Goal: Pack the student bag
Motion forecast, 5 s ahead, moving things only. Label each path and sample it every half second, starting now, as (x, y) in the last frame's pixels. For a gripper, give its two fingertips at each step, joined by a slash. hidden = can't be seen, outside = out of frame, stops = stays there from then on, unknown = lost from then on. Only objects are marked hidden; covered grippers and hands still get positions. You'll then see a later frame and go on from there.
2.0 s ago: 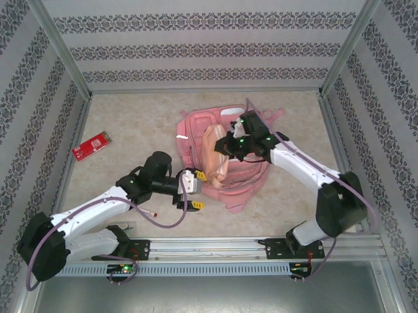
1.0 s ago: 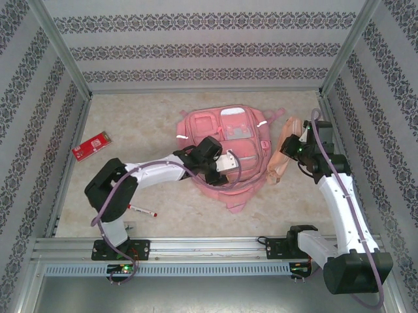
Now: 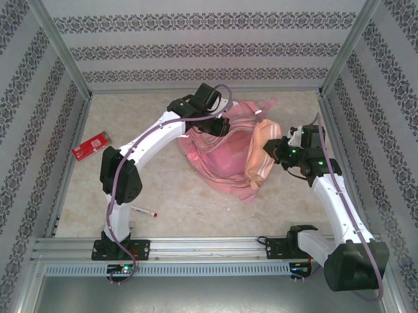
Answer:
pink backpack: (226, 146) (225, 145) (224, 145) (223, 145) (223, 144) (222, 144) (221, 144) (220, 144) (214, 145) (208, 148) (207, 148)
peach pencil case: (263, 153) (259, 151) (240, 144) hidden hidden hidden hidden hidden hidden hidden hidden
robot's left gripper: (227, 131)/(227, 131) (226, 130)/(226, 130) (226, 129)/(227, 129) (227, 126)/(227, 126) (226, 123)/(226, 123) (225, 123)/(225, 123) (224, 124)/(225, 125) (216, 124)/(217, 125) (210, 144)/(212, 145) (164, 116)/(180, 118) (98, 137)/(114, 129)
robot's right gripper: (262, 148)/(262, 148) (259, 150)/(260, 151) (239, 144)/(239, 145) (217, 128)/(217, 130) (216, 123)/(218, 131) (216, 133)/(217, 136) (208, 130)/(208, 130) (215, 128)/(217, 135) (260, 145)/(263, 153) (265, 140)/(274, 143) (238, 149)/(247, 149)

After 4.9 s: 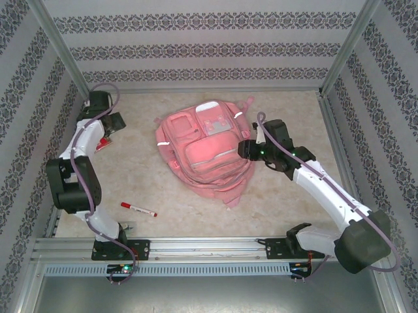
flat red box: (91, 146) (93, 146) (107, 154) (140, 175) (147, 179) (147, 178) (147, 178) (147, 178) (147, 178) (145, 178) (215, 135)
robot's left gripper: (102, 131)/(119, 124) (92, 140)/(108, 131) (105, 151)/(118, 142) (149, 177)/(163, 169) (130, 177)/(140, 169) (139, 182)/(142, 180) (138, 183)/(139, 182) (139, 182)/(139, 182) (139, 182)/(139, 182) (135, 183)/(138, 180) (142, 150)/(155, 150)
robot's right gripper: (240, 147)/(250, 148) (229, 157)/(238, 156) (219, 157)/(227, 156) (187, 172)/(194, 171) (150, 178)/(158, 178) (151, 177)/(159, 177) (149, 177)/(157, 177) (150, 171)/(159, 169) (147, 175)/(153, 175) (149, 174)/(149, 174) (206, 132)/(206, 132)

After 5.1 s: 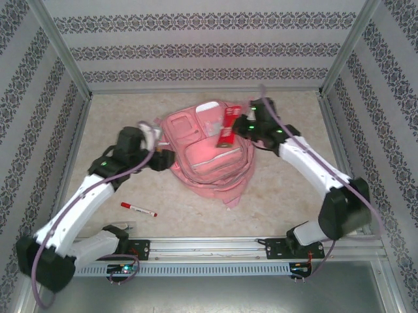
pink backpack: (207, 148) (207, 148) (206, 146) (208, 145) (211, 144) (215, 144) (217, 144) (210, 141) (204, 139) (204, 139) (211, 143)
flat red box: (229, 127) (287, 136) (278, 143) (271, 148) (263, 153) (242, 155) hidden hidden hidden hidden hidden
robot's left gripper: (160, 151)/(173, 155) (211, 155)/(221, 168) (215, 155)/(223, 170) (213, 156)/(218, 167) (218, 144)/(218, 144) (220, 122)/(220, 122) (227, 119)/(227, 119) (224, 109)/(233, 116) (193, 137)/(211, 154) (199, 132)/(201, 134) (202, 128)/(203, 129)
robot's right gripper: (232, 126)/(232, 126) (292, 136)/(292, 136) (283, 143)/(283, 143) (281, 143)/(281, 143) (276, 149)/(276, 149) (245, 159)/(245, 159) (228, 137)/(228, 137) (216, 128)/(216, 128) (208, 125)/(208, 125) (207, 125)/(207, 125) (204, 125)/(205, 129)

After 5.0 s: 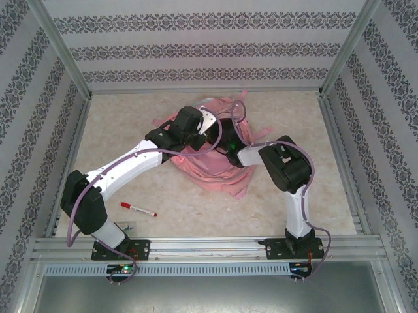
robot's left gripper: (202, 128)/(203, 129) (200, 126)/(202, 127) (201, 134)/(210, 140) (176, 148)/(193, 151) (128, 206)/(141, 194) (127, 206)/(140, 194) (160, 164)/(172, 152) (173, 148)/(179, 144) (178, 158)/(178, 158) (188, 172)/(188, 172) (190, 169)/(190, 169)
robot's right gripper: (204, 125)/(205, 129) (215, 129)/(218, 140) (238, 144)/(245, 154) (251, 139)/(276, 136) (188, 215)/(188, 189) (170, 217)/(173, 193) (205, 156)/(226, 147) (219, 166)/(237, 165) (232, 148)/(243, 150) (233, 134)/(246, 139) (205, 179)/(213, 183)

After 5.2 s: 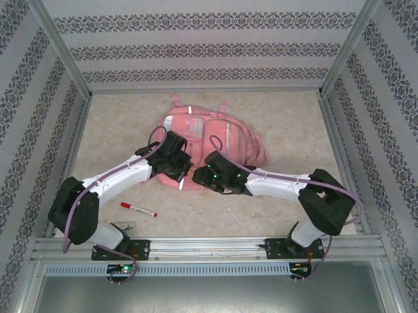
pink backpack: (209, 148) (209, 148) (209, 148) (210, 148) (211, 148) (214, 149) (221, 149) (220, 149) (215, 149) (199, 147) (189, 147)
robot's left gripper: (191, 169)/(191, 168) (192, 169)/(192, 168) (192, 168)/(192, 168) (191, 168)/(191, 167) (186, 168)/(186, 168) (166, 167)/(171, 161) (184, 173)/(195, 160) (193, 185)/(207, 168) (189, 168)/(189, 168) (165, 165)/(165, 164) (154, 169)/(162, 158)
robot's right gripper: (195, 178)/(204, 182) (197, 174)/(204, 176) (201, 174)/(204, 175) (208, 173)/(209, 173) (235, 172)/(235, 172) (238, 173)/(238, 173) (222, 174)/(222, 174) (216, 177)/(216, 177) (217, 178)/(217, 178) (237, 175)/(237, 175) (223, 176)/(228, 177)

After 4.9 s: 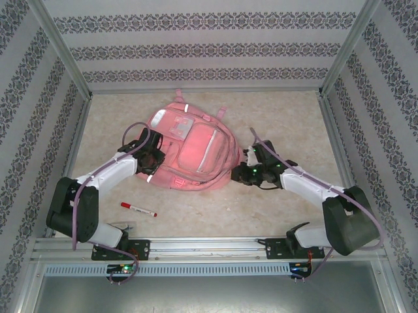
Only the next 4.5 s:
robot's left gripper: (156, 165)/(159, 161) (168, 178)/(180, 166) (175, 182)/(182, 175) (181, 173)/(181, 173) (185, 163)/(185, 163) (186, 163)/(186, 162) (186, 163)/(186, 163) (185, 162)/(185, 162) (179, 160)/(179, 160) (172, 162)/(172, 162)
robot's right gripper: (231, 177)/(233, 178) (222, 173)/(229, 172) (217, 175)/(223, 174) (210, 182)/(219, 182) (205, 168)/(215, 172) (198, 170)/(208, 174) (202, 172)/(209, 174) (208, 169)/(208, 169) (221, 166)/(221, 166) (223, 165)/(223, 165)

